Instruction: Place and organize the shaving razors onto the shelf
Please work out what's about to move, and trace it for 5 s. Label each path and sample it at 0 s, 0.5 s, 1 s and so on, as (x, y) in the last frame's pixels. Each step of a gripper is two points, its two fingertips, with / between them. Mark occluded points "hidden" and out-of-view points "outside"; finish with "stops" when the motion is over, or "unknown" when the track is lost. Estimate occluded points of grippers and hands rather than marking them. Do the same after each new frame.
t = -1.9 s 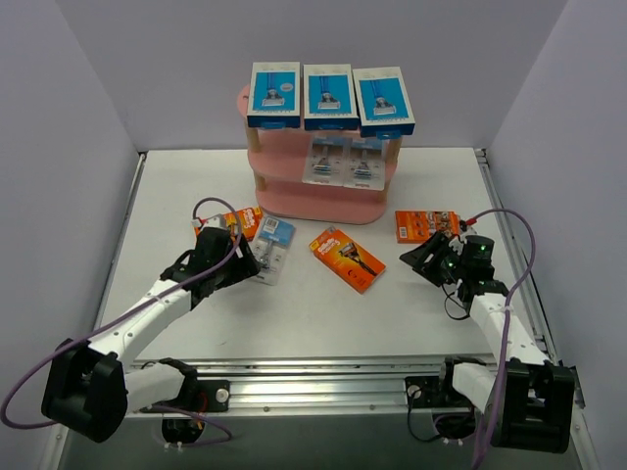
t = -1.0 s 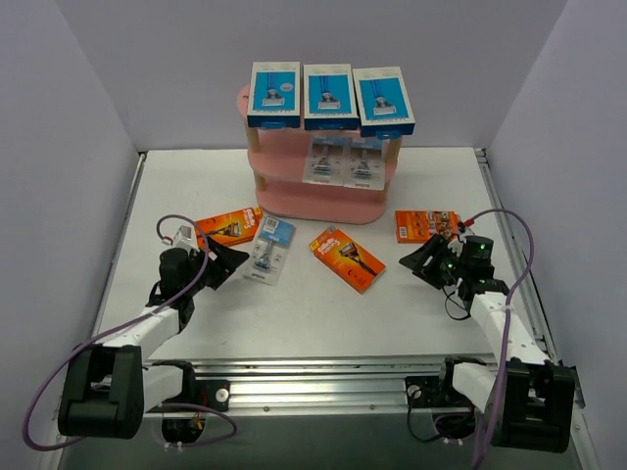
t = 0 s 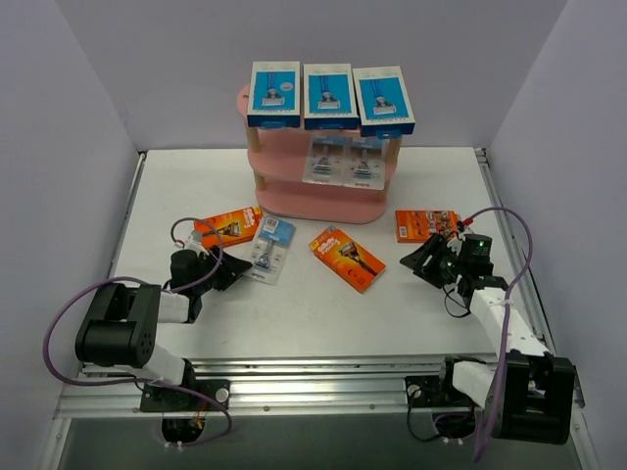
clear and blue razor blister pack: (269, 250) (268, 249) (263, 243) (260, 233) (260, 203) (263, 189) (267, 178) (270, 169) (275, 162) (279, 159) (282, 156)
robot's left gripper: (244, 270)/(250, 264) (248, 266)/(249, 265) (244, 259)/(246, 258) (238, 250)/(240, 249) (235, 218)/(236, 217) (239, 207)/(240, 205) (244, 195)/(244, 193) (247, 183)/(248, 181) (252, 177)/(253, 175) (259, 171)/(260, 169) (263, 169)/(264, 168)

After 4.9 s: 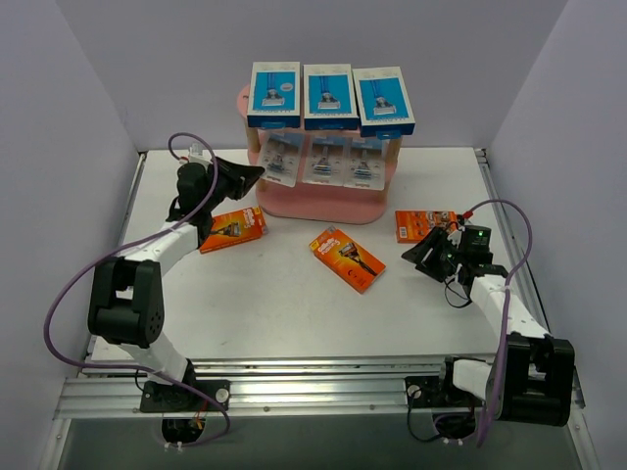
robot's left gripper: (262, 170)/(262, 168) (264, 170)/(265, 168) (266, 167)/(266, 165) (267, 167)/(268, 166) (267, 172)/(270, 164) (267, 171)/(271, 163) (267, 172)/(272, 163) (265, 172)/(271, 163) (262, 184)/(270, 174) (261, 183)/(273, 167) (252, 188)/(267, 171)

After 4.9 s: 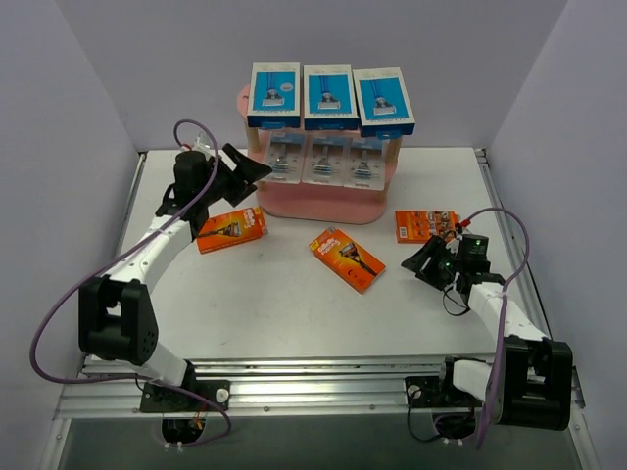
orange Gillette razor box: (348, 259) (348, 259) (348, 259) (348, 259) (342, 260) (333, 263) (330, 264) (330, 264) (330, 265) (328, 265) (330, 260)
robot's left gripper: (255, 185)/(270, 168) (215, 204)/(241, 196) (195, 237)/(226, 233) (194, 239)/(226, 234) (192, 239)/(224, 234) (192, 239)/(224, 234) (192, 239)/(224, 235) (194, 240)/(226, 235) stops
robot's right gripper: (404, 263)/(417, 273) (405, 265)/(418, 275) (390, 268)/(405, 277) (390, 253)/(405, 261) (373, 250)/(387, 256) (338, 273)/(351, 276) (351, 278)/(368, 283) (367, 277)/(381, 285) (359, 273)/(372, 281) (361, 276)/(363, 277) (363, 266)/(364, 268)

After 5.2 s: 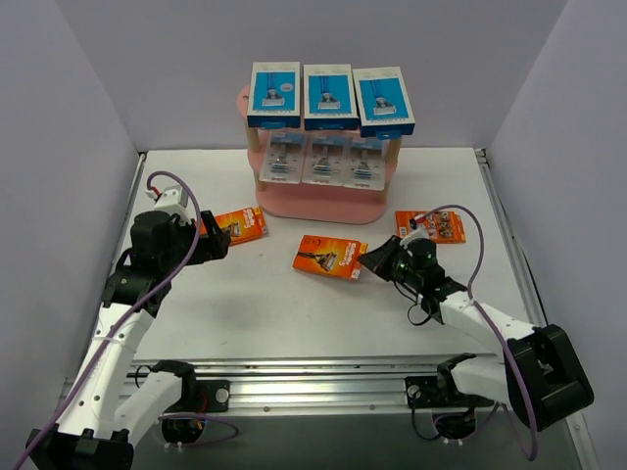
orange Gillette razor box: (330, 258) (334, 242) (343, 230) (351, 220) (351, 216) (347, 214) (355, 203) (356, 197) stops
robot's right gripper: (358, 257)/(361, 258) (358, 238)/(361, 239) (371, 232)/(374, 233) (379, 227)/(381, 228) (376, 231)/(378, 233) (368, 232)/(369, 234) (372, 224)/(372, 226) (366, 219)/(366, 222) (367, 227)/(367, 229) (365, 225)/(365, 228) (362, 223)/(362, 226)

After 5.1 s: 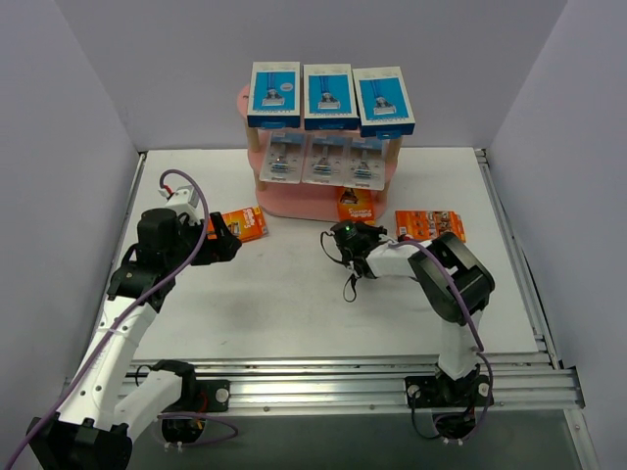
robot's left gripper: (210, 244)/(239, 241) (210, 244)/(240, 241) (209, 243)/(239, 241) (205, 242)/(235, 241) (224, 249)/(251, 241) (273, 251)/(274, 248) (301, 223)/(301, 223) (310, 200)/(310, 200) (319, 205)/(319, 205) (324, 205)/(324, 205) (328, 212)/(328, 212)
robot's right gripper: (360, 222)/(360, 225) (355, 216)/(355, 229) (370, 208)/(371, 234) (408, 213)/(416, 239) (413, 223)/(428, 244) (433, 236)/(438, 247) (439, 234)/(443, 244) stops

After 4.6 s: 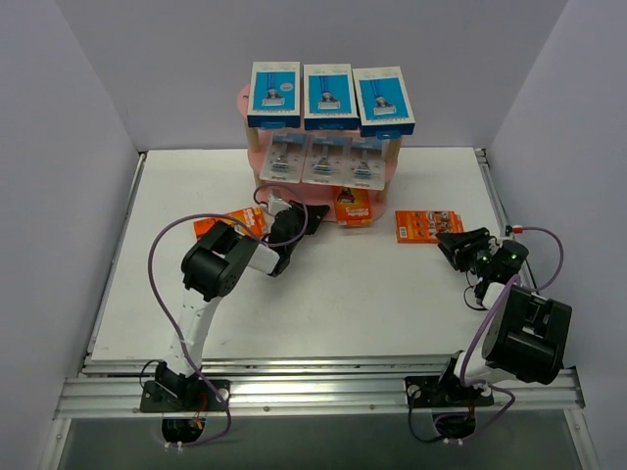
robot's left gripper: (327, 206)/(327, 206) (328, 213)/(328, 213) (331, 207)/(331, 207) (335, 207)/(335, 207) (339, 204)/(339, 204) (340, 204)/(341, 202) (340, 204)/(342, 200) (340, 203)/(342, 198) stops
robot's right gripper: (438, 235)/(440, 243) (438, 236)/(439, 245) (437, 237)/(439, 246) (437, 237)/(439, 245) (437, 238)/(438, 246) (435, 237)/(437, 245) (416, 222)/(419, 229) (397, 212)/(401, 219) (383, 209)/(388, 216) (380, 214)/(385, 219) (381, 213)/(383, 215)

